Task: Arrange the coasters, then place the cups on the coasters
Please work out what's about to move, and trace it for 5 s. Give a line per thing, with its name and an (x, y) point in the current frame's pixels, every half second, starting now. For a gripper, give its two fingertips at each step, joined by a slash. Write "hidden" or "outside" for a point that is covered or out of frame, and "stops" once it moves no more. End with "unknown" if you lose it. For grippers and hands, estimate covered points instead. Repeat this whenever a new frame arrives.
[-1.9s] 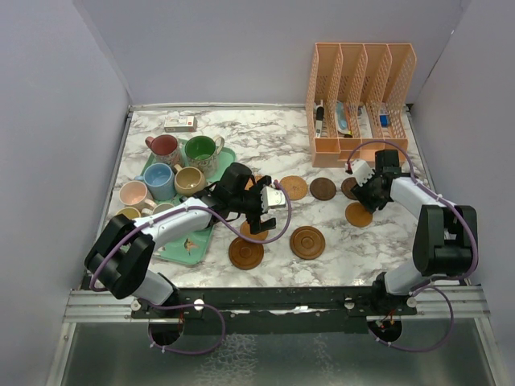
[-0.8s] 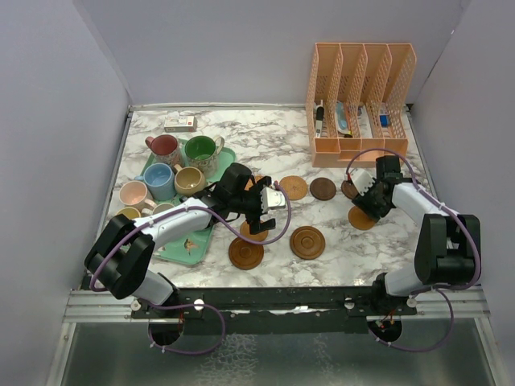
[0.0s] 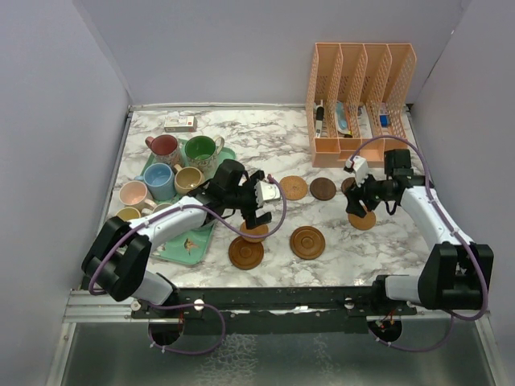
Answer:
small light wooden coaster: (253, 230) (254, 230) (259, 228) (264, 226) (272, 232) (275, 236) stops
large brown ringed coaster: (307, 242) (307, 242) (307, 242) (307, 242) (307, 242) (307, 242) (307, 242) (307, 248) (307, 255) stops
robot's left gripper: (267, 193)/(271, 221) (254, 207)/(257, 234) (240, 220)/(244, 245) (253, 216)/(257, 237) (279, 217)/(281, 236) (274, 218)/(276, 243) (260, 186)/(267, 212) (254, 182)/(262, 208) (245, 175)/(255, 199) (228, 168)/(241, 192) (224, 164)/(238, 188)
robot's right gripper: (346, 210)/(356, 198) (337, 214)/(346, 202) (337, 217)/(345, 205) (337, 218)/(345, 205) (337, 216)/(346, 204) (332, 217)/(339, 206) (316, 228)/(321, 218) (310, 238)/(313, 227) (306, 249)/(307, 238) (280, 231)/(281, 218) (278, 230)/(279, 218)

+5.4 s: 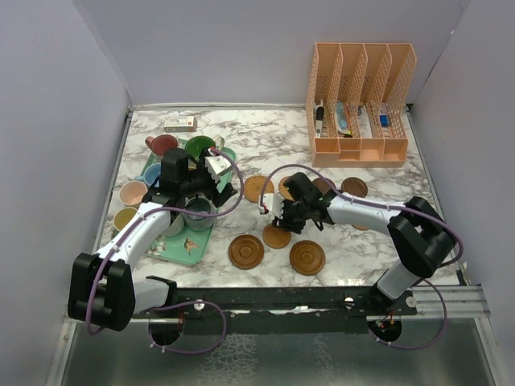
small light wooden coaster: (277, 235) (294, 225) (319, 218) (327, 216) stops
robot's right gripper: (285, 229)/(286, 217) (302, 219)/(305, 209) (327, 213)/(331, 203) (336, 212)/(340, 202) (334, 215)/(338, 205) (334, 217)/(338, 207) (333, 221)/(337, 211) (333, 224)/(337, 214) (326, 224)/(330, 215) (320, 226)/(324, 217) (319, 222)/(322, 214)

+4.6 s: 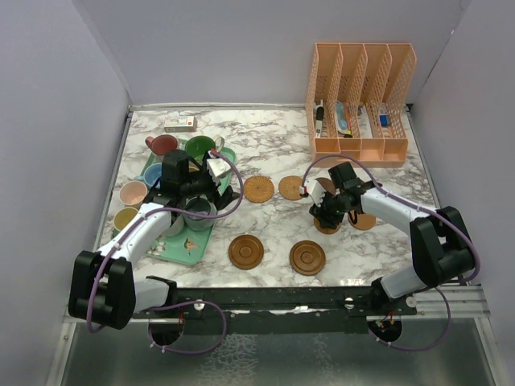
robot's left gripper: (228, 170)/(241, 194) (228, 170)/(241, 194) (228, 170)/(241, 194) (228, 170)/(240, 194) (228, 170)/(241, 194) (228, 171)/(241, 195) (228, 171)/(241, 195) (231, 174)/(242, 199) (284, 216)/(279, 244) (313, 253)/(299, 277) (305, 258)/(295, 276)
robot's right gripper: (320, 226)/(323, 217) (318, 221)/(322, 213) (318, 218)/(322, 210) (317, 215)/(321, 207) (316, 213)/(320, 206) (316, 213)/(320, 205) (316, 213)/(320, 205) (316, 204)/(321, 195) (336, 195)/(345, 187) (340, 196)/(352, 187) (339, 196)/(352, 187)

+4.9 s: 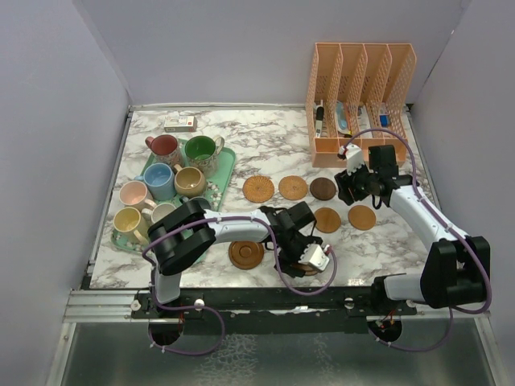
large brown ringed coaster: (307, 258) (299, 244) (289, 228) (291, 223) (294, 220) stops
robot's left gripper: (306, 258)/(295, 278) (296, 242)/(289, 258) (286, 226)/(282, 243) (293, 223)/(290, 239) (297, 223)/(294, 240) (301, 223)/(299, 239) (300, 221)/(298, 238) (299, 219)/(297, 236) (299, 224)/(297, 241) (299, 224)/(296, 241) (299, 219)/(297, 239)

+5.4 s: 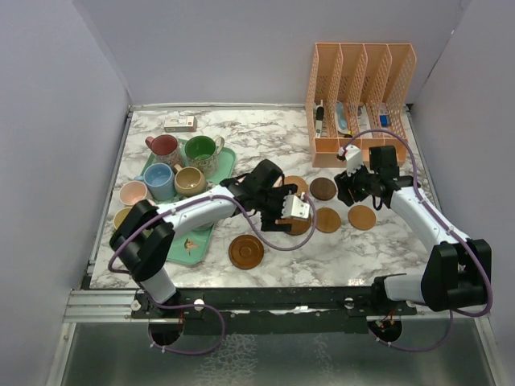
large brown ringed coaster: (245, 252) (245, 252) (246, 252) (247, 251) (253, 233) (257, 223) (258, 221) stops
robot's left gripper: (288, 205)/(284, 230) (256, 225)/(248, 253) (253, 223)/(247, 250) (254, 221)/(250, 246) (254, 201)/(254, 225) (255, 193)/(257, 217) (254, 192)/(258, 216) (256, 192)/(261, 215) (257, 194)/(261, 218) (258, 198)/(261, 222) (259, 201)/(262, 225)

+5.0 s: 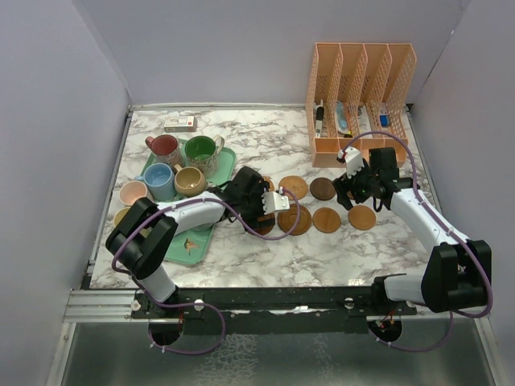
robot's left gripper: (259, 201)/(262, 225) (259, 202)/(261, 226) (260, 205)/(262, 229) (261, 206)/(262, 230) (262, 208)/(262, 232) (260, 208)/(261, 232) (259, 206)/(260, 230) (257, 204)/(259, 229) (256, 204)/(258, 228) (255, 202)/(258, 226) (241, 175)/(251, 200)

